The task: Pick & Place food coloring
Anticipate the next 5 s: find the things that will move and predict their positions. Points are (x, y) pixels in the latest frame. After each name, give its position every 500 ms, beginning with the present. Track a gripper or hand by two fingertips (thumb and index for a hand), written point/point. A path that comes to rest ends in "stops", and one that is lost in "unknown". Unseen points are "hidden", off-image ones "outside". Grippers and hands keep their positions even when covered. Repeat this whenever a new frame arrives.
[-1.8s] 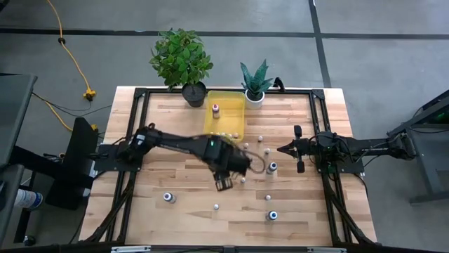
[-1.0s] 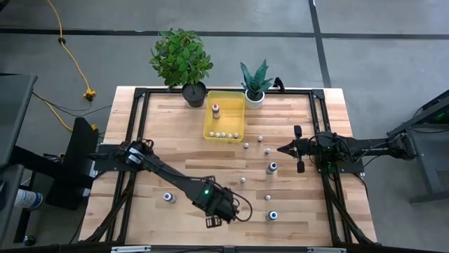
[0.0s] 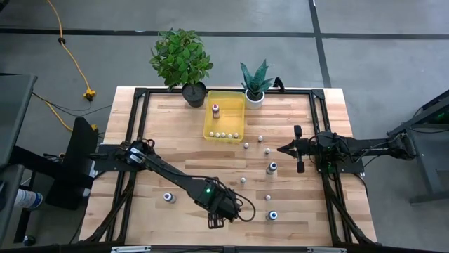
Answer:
robot's left gripper: (217, 198)/(218, 211) (215, 196)/(216, 211) (217, 197)/(217, 211) (217, 200)/(218, 210) (217, 202)/(217, 210) (216, 204)/(216, 209) (217, 205)/(217, 208) (222, 177)/(223, 180) (226, 136)/(227, 138) (231, 127)/(233, 129) (232, 128)/(233, 129)

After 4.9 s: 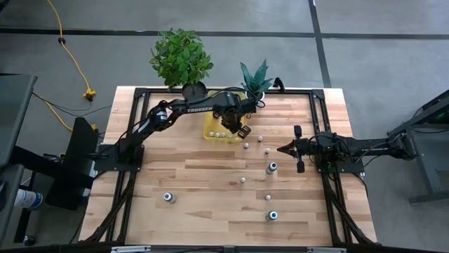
robot's left gripper: (232, 129)/(233, 130) (230, 128)/(232, 130) (230, 130)/(232, 131) (230, 126)/(236, 132) (231, 114)/(239, 122) (220, 132)/(228, 141) (190, 161)/(197, 170) (161, 184)/(170, 192) (162, 191)/(171, 199) (164, 193)/(172, 202) (166, 196)/(169, 199)

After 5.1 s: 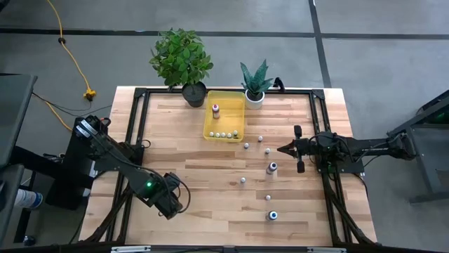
blue food coloring bottle: hidden hidden hidden (229, 140) (232, 117) (228, 110) (224, 102) (218, 102) stops
human hand: outside outside outside outside outside outside (239, 251)/(237, 244) (235, 247)/(232, 237) (234, 245)/(232, 235) outside outside
robot's left gripper: (166, 195)/(169, 199) (181, 173)/(183, 177) (218, 152)/(220, 155) (225, 131)/(228, 134) (227, 111)/(230, 113) (225, 102)/(229, 104) (221, 98)/(224, 99) (215, 99)/(219, 100) (215, 101)/(219, 102) (213, 98)/(222, 101) (217, 91)/(225, 94)

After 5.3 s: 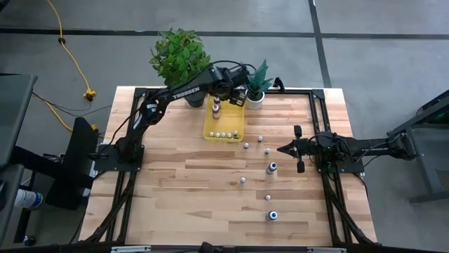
robot's left gripper: (223, 95)/(232, 98) (234, 119)/(241, 126) (235, 154)/(236, 164) (240, 172)/(237, 182) (244, 173)/(240, 182) (245, 175)/(241, 184) (245, 175)/(242, 184) (243, 178)/(242, 182) (244, 179)/(243, 182) (244, 174)/(243, 178) (240, 153)/(242, 156)

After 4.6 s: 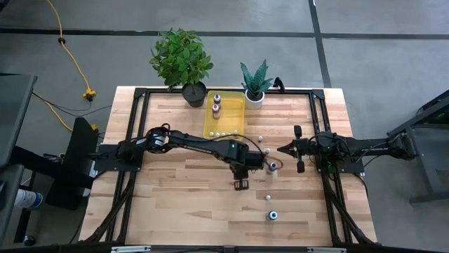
robot's left gripper: (243, 171)/(243, 175) (240, 147)/(242, 150) (231, 124)/(234, 127) (229, 123)/(232, 124) (229, 127)/(233, 128) (231, 130)/(234, 131) (231, 130)/(234, 132) (227, 128)/(237, 132) (228, 122)/(239, 127) (245, 127)/(251, 136) (246, 140)/(243, 152)

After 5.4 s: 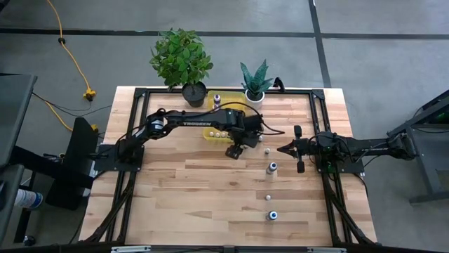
robot's left gripper: (247, 139)/(242, 151) (248, 140)/(242, 151) (249, 138)/(244, 149) (249, 140)/(245, 148) (248, 142)/(246, 147) (247, 145)/(247, 147) (255, 138)/(255, 140) (245, 127)/(247, 129) (232, 117)/(234, 118) (224, 119)/(226, 120) (218, 125)/(220, 126)

